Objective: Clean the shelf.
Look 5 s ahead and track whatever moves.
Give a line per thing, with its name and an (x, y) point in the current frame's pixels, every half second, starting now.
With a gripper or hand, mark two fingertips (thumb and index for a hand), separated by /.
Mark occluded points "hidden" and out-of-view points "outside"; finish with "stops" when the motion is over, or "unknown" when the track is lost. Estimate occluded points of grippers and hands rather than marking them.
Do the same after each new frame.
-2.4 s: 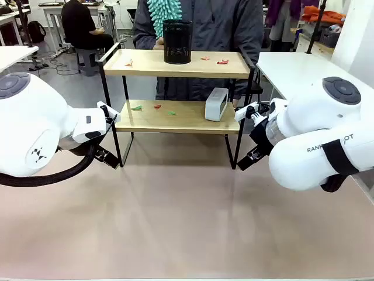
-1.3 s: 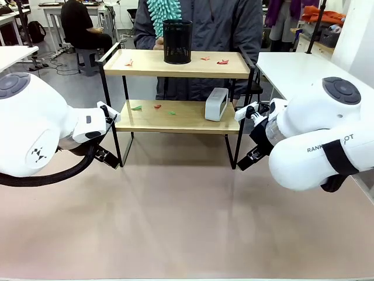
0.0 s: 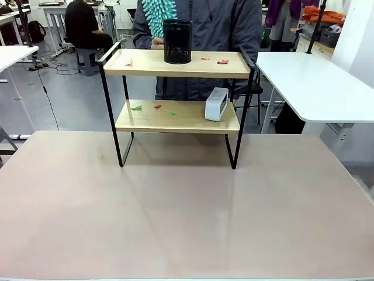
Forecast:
turquoise microfiber duster: (160, 19) (105, 31) (91, 42) (87, 52) (85, 57) (84, 58) (84, 59) (81, 58) (80, 57) (79, 58) (77, 59)
hand on the left: (159, 38)/(164, 42) (132, 40)/(130, 46) (120, 40)/(118, 48) (112, 39)/(113, 49) (108, 39)/(111, 49) (108, 39)/(110, 50) (108, 40)/(110, 50) (107, 39)/(109, 50) (106, 39)/(109, 50) (106, 42)/(108, 52) (109, 54)/(109, 63)
robot's left gripper: outside outside outside outside (2, 75)/(11, 105) (8, 77)/(14, 105) (33, 51)/(44, 86) (45, 46)/(57, 82) (46, 45)/(57, 80) (55, 50)/(62, 76) (59, 60)/(62, 71)

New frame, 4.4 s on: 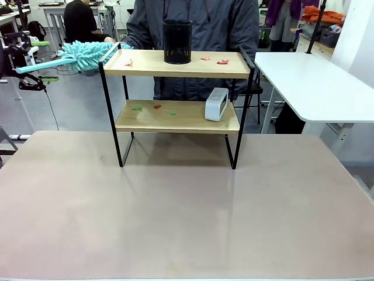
turquoise microfiber duster: (79, 57) (78, 59) (76, 60) (63, 57) (34, 48) (25, 69) (35, 100) (36, 102) (36, 102) (36, 102) (29, 53)
black mesh pen holder: (177, 42) (177, 42) (177, 42) (177, 42) (177, 42) (177, 42) (177, 42) (177, 42) (213, 14) (218, 5) (211, 8)
hand on the left: (106, 39)/(108, 50) (109, 52)/(109, 61) (112, 64)/(109, 72) (117, 78)/(114, 85) (128, 94)/(125, 102) (135, 105)/(132, 112) (140, 107)/(137, 114) (155, 105)/(152, 112) (162, 104)/(159, 112) (158, 104)/(155, 112) (152, 106)/(149, 114)
hand on the right: outside outside outside outside outside outside outside (200, 6)/(167, 17) (223, 3)/(215, 5) (221, 0)/(222, 0) (212, 1)/(212, 0)
robot's left gripper: (55, 49)/(62, 76) (58, 58)/(62, 72) (60, 63)/(62, 69) (50, 66)/(52, 71) outside outside outside outside outside outside outside

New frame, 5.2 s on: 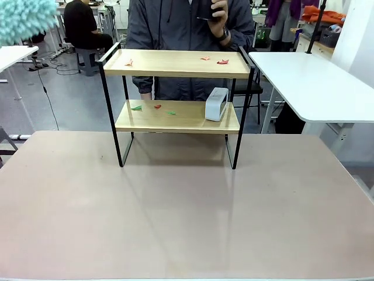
turquoise microfiber duster: (25, 20) (27, 19) (44, 20) (64, 26) (74, 34) (88, 38) (111, 42) (135, 48) (169, 51) (188, 54) (192, 56)
black mesh pen holder: (209, 8) (213, 7) (216, 7) (217, 8) (216, 8) (218, 8) (218, 8) (215, 9) (212, 8) stops
orange paper scrap: (129, 63) (129, 63) (129, 63) (129, 63) (129, 63) (129, 63) (132, 63) (150, 65) (186, 68) (202, 87) (200, 126)
orange paper scrap: (205, 59) (205, 59) (205, 59) (205, 59) (205, 59) (205, 59) (205, 59) (205, 59) (207, 59) (214, 60) hidden
red paper scrap: (223, 62) (223, 62) (223, 62) (223, 62) (223, 62) (223, 62) (223, 62) (223, 62) (223, 62) (227, 64) (237, 70)
hand on the left: (150, 107)/(147, 115) (150, 107)/(147, 115) (156, 104)/(154, 112) (159, 103)/(157, 111) (167, 103)/(165, 111) (178, 102)/(176, 110) (170, 102)/(169, 110) (172, 102)/(170, 110) (178, 102)/(176, 109) (174, 102)/(170, 109) (138, 105)/(135, 112)
hand on the right: (210, 2)/(212, 1) (214, 0)/(216, 0) (217, 0)/(218, 0) (219, 1)/(220, 0) (218, 1)/(219, 0) (219, 1)/(220, 0) (220, 2)/(221, 1) (217, 2)/(218, 1) stops
robot's left gripper: outside outside outside (41, 52)/(35, 53) (42, 54)/(36, 55) (85, 66)/(79, 66) (104, 65)/(98, 65) (125, 70)/(120, 70) (162, 72)/(157, 72) (168, 74)/(163, 74) (155, 72)/(152, 71)

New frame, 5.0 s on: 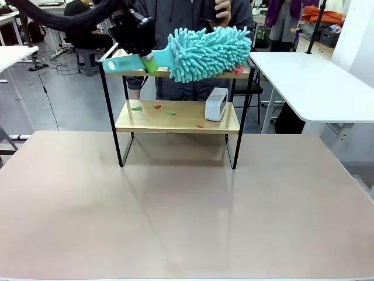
turquoise microfiber duster: (192, 56) (169, 53) (149, 47) (63, 30) (36, 84) (14, 124) (9, 113) (10, 114) (10, 114) (13, 107) (50, 75)
black mesh pen holder: (212, 8) (208, 8) (212, 8) (216, 7) (207, 7) (196, 12) (180, 34) (181, 42) stops
white digital clock: (217, 104) (217, 104) (217, 104) (217, 104) (217, 104) (217, 104) (217, 104) (216, 103) (210, 97) (186, 22) (183, 13)
orange paper scrap: hidden (226, 160) (224, 176) stops
red paper scrap: (237, 70) (261, 173) (265, 174) stops
hand on the left: (138, 105)/(135, 112) (154, 106)/(151, 114) (158, 106)/(155, 114) (161, 105)/(158, 113) (163, 105)/(160, 113) (164, 105)/(161, 112) (164, 104)/(161, 112) (164, 104)/(161, 112) (162, 104)/(160, 112) (155, 105)/(153, 113) (154, 106)/(151, 114)
hand on the right: (214, 2)/(215, 1) (210, 1)/(211, 0) (212, 2)/(213, 4) (216, 1)/(218, 3) (208, 1)/(210, 4) (199, 4)/(201, 7) (189, 19)/(191, 22) (195, 46)/(199, 53) (207, 83)/(218, 98) (191, 22)/(187, 21) (183, 15)/(186, 8)
robot's left gripper: (155, 72)/(152, 71) (121, 67)/(120, 66) (93, 64)/(92, 64) outside outside outside outside outside outside outside outside

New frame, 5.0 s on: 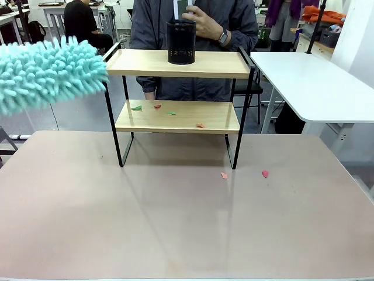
turquoise microfiber duster: (50, 75) (61, 143) (58, 141) (89, 132) (95, 149) (98, 133) (118, 115) (122, 115) (128, 117) stops
white digital clock: (183, 13) (183, 16) (185, 14) (200, 16) (204, 13) (206, 12) stops
hand on the left: (154, 106)/(151, 114) (155, 108)/(152, 115) (158, 106)/(155, 114) (168, 105)/(165, 113) (170, 104)/(167, 112) (172, 104)/(169, 112) (173, 104)/(170, 112) stops
hand on the right: (183, 15)/(186, 8) (182, 18)/(186, 11) (184, 16)/(188, 9) (200, 11)/(203, 4) (203, 7)/(207, 1) (206, 6)/(210, 0) stops
robot's left gripper: outside outside outside (23, 175)/(20, 176) (67, 178)/(63, 179) (77, 161)/(72, 163) (105, 144)/(103, 145) (115, 143)/(109, 144) (131, 148)/(126, 149) (132, 142)/(127, 143) (132, 150)/(127, 151)

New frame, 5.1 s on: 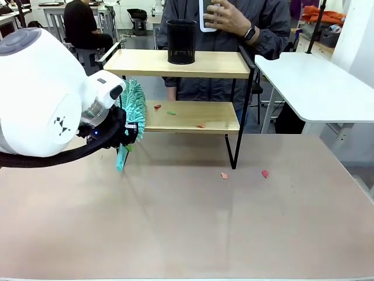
turquoise microfiber duster: (131, 118) (133, 112) (136, 113) (151, 118) (166, 122) (172, 134) (153, 136) (120, 126) (45, 80) (21, 107) (20, 103)
white digital clock: (209, 13) (209, 12) (209, 12) (208, 12) (207, 12) (207, 12) (207, 12) (206, 12) (206, 12) (206, 12) (196, 32)
orange paper scrap: (200, 126) (200, 126) (200, 126) (200, 126) (200, 126) (212, 168) (210, 183) (209, 194) stops
red paper scrap: (158, 107) (158, 107) (158, 107) (175, 112) (193, 117) (212, 141) (215, 159) (217, 174) stops
green paper scrap: (172, 113) (172, 113) (172, 113) hidden hidden (208, 150) (203, 167) (199, 181) stops
hand on the right: (208, 7)/(212, 1) (209, 6)/(212, 1) (207, 7)/(211, 1) (207, 6)/(210, 0) (206, 6)/(209, 0) (207, 5)/(210, 0) (206, 6)/(209, 0) (206, 6)/(209, 0) (206, 6)/(209, 0) (206, 6)/(209, 0) (201, 24)/(199, 27)
robot's left gripper: (132, 150)/(127, 151) (134, 142)/(129, 143) (139, 143)/(135, 144) (153, 146)/(148, 147) (157, 150)/(153, 151) (149, 165)/(146, 165) (132, 169)/(130, 169) (71, 169)/(71, 169) outside outside outside

